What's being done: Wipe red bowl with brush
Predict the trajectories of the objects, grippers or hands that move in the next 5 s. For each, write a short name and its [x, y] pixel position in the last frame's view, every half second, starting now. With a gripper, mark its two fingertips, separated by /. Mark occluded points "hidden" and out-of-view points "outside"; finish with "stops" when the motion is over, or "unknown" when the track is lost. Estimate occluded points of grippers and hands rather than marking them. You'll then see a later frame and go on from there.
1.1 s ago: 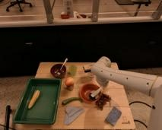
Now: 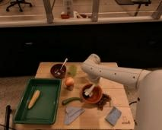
white dish brush: [89, 91] [94, 93] [95, 87] [88, 89] [94, 93] [96, 89] [92, 88] [93, 90] [97, 91] stops
robot's right gripper: [96, 87]/[95, 86] [102, 90]/[102, 89] [101, 83]/[101, 82] [95, 85]/[94, 84] [100, 89]/[99, 88] [104, 83]/[103, 83] [97, 83]/[96, 83] [100, 86]/[99, 86] [104, 87]/[103, 86] stops

